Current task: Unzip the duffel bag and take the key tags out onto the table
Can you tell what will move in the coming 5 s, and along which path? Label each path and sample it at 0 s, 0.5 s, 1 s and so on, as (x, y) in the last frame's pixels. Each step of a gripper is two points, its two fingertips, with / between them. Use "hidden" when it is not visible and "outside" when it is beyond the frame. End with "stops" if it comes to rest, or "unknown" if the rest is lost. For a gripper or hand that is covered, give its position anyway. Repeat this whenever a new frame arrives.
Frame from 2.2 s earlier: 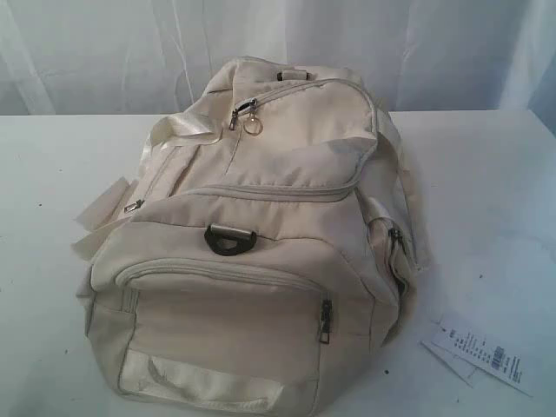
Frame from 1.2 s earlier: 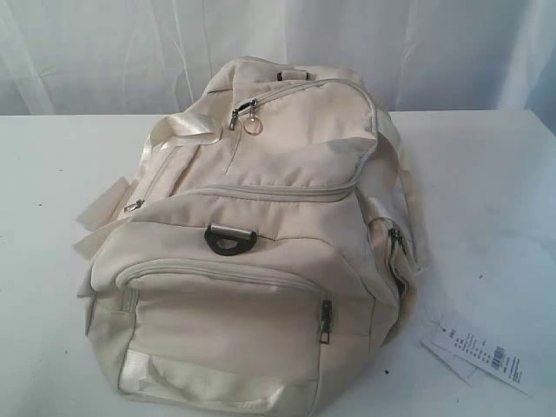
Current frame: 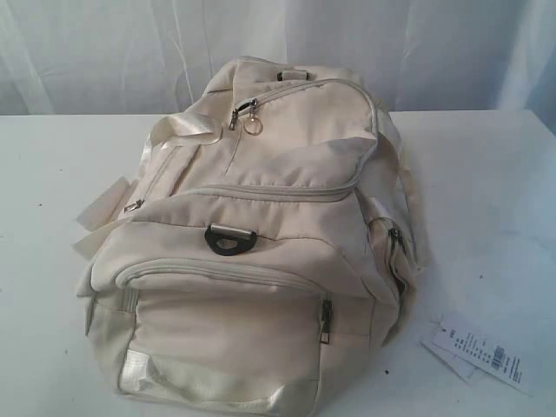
beige duffel bag: (252, 239) (252, 239) (252, 239) (252, 239) (252, 239) (252, 239) (253, 240) (270, 242) (299, 239) (323, 236) (324, 237)
white paper hang tags: (477, 354) (477, 354) (477, 354) (477, 354) (477, 354) (477, 354) (477, 354) (477, 354) (473, 328) (469, 308) (469, 308)
robot's left gripper: outside outside outside outside outside outside/(9, 59) outside/(8, 61) outside/(8, 62) outside/(10, 54) (55, 45)/(96, 38) (168, 48)/(203, 51)
robot's right gripper: outside outside outside outside (502, 142)/outside (313, 228)/(382, 209) (281, 234)/(328, 220) (360, 246)/(367, 243) (441, 156)/(452, 152) (405, 121)/(475, 112) (412, 119)/(484, 112)

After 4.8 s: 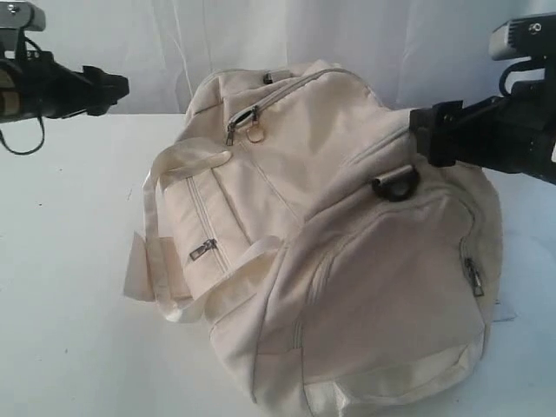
beige duffel bag: (323, 236) (325, 237) (325, 237) (324, 237) (306, 235) (276, 234) (249, 237) (236, 256) stops
robot's left gripper: (129, 41)/(167, 41) (205, 80)/(236, 85) (213, 109)/(242, 120) (241, 134)/(248, 137) (237, 128)/(244, 128) (166, 152)/(169, 148) (117, 213)/(120, 206) (102, 298)/(106, 292) (89, 304)/(93, 299) (85, 307)/(93, 298) (82, 278)/(94, 264)
robot's right gripper: (409, 117)/(481, 110) (415, 125)/(487, 118) (403, 128)/(475, 120) (397, 147)/(476, 130) (361, 273)/(412, 245) (383, 257)/(393, 250) (390, 164)/(393, 163) (496, 105)/(498, 105) (433, 238)/(433, 238) (407, 195)/(448, 180) (325, 157)/(376, 127)

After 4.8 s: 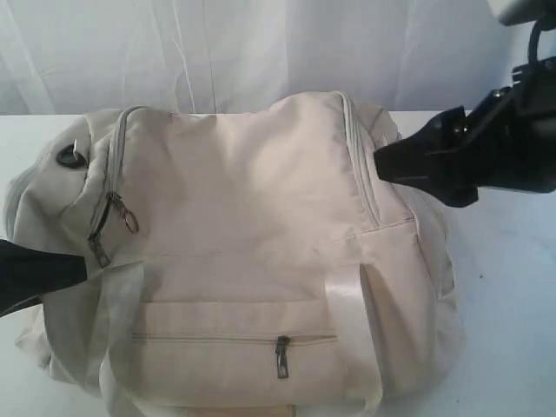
robot's left gripper: (84, 307)/(97, 290) (69, 240)/(85, 227) (58, 228)/(78, 217) (56, 230)/(69, 225) (57, 247)/(63, 246) stops
robot's right gripper: (378, 165)/(438, 145) (260, 209)/(303, 169) (134, 221)/(174, 181) (117, 253)/(155, 212) (108, 256)/(135, 226) (109, 267)/(142, 230) (126, 244)/(138, 231) (125, 230)/(126, 229) (122, 226)/(124, 225) (122, 241)/(129, 232) (118, 250)/(138, 227)

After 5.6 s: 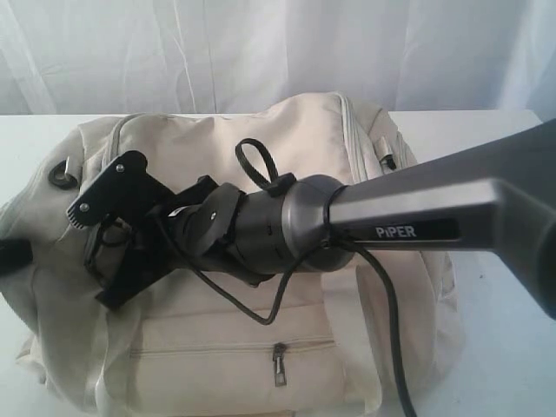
robot's left gripper: (58, 248)/(64, 247) (61, 256)/(66, 255) (68, 258)/(73, 258) (76, 261)/(80, 260) (79, 262)/(82, 261) (51, 208)/(74, 207) outside/(6, 27) (91, 70)/(132, 83) (143, 75)/(181, 93) (150, 105)/(189, 123) (150, 124)/(156, 127)
robot's right gripper: (132, 239)/(133, 238) (129, 185)/(130, 184) (110, 103)/(111, 102) (152, 86)/(153, 85) (175, 94)/(176, 93) (179, 96)/(180, 96) (174, 101)/(175, 100) (169, 108)/(170, 107) (169, 109)/(170, 108) stops

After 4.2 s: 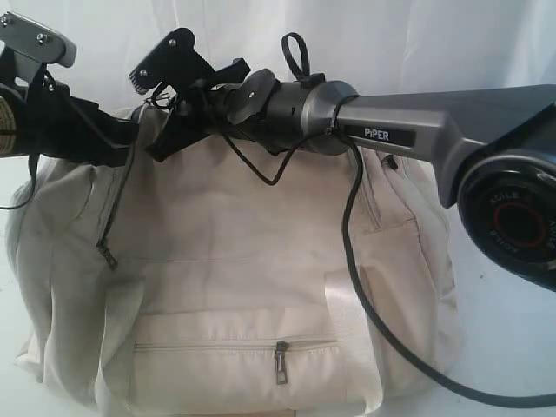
robot's left gripper: (140, 81)/(180, 101) (148, 119)/(174, 130) (129, 126)/(135, 128) (99, 117)/(106, 119) (96, 117)/(104, 119) (93, 117)/(101, 118) (92, 117)/(100, 119) (92, 117)/(100, 119) (91, 116)/(103, 119) (29, 53)/(83, 62) outside
robot's right gripper: (169, 109)/(170, 108) (167, 112)/(168, 111) (191, 99)/(191, 98) (241, 110)/(241, 109) (336, 66)/(337, 65) (385, 64)/(385, 64) (384, 186)/(385, 185) (431, 280)/(431, 278) (421, 270)/(439, 231) (389, 90)/(447, 72) (357, 118)/(408, 115)

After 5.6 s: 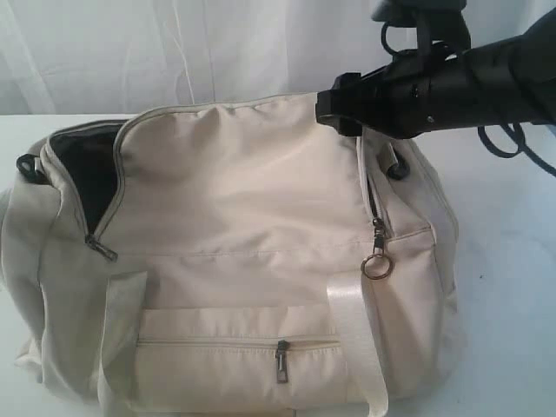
beige duffel bag: (229, 256) (229, 255) (229, 254) (229, 259) (228, 264) (228, 269) stops
robot's left gripper: outside outside outside outside outside outside (148, 231)/(149, 225) (259, 258)/(280, 260) (286, 291)/(306, 296) (280, 295)/(283, 297) (189, 283)/(190, 287)
robot's right gripper: (315, 115)/(363, 114) (329, 115)/(349, 116) (316, 105)/(318, 105) (290, 192)/(291, 190) (280, 270)/(281, 268) outside outside outside outside outside outside

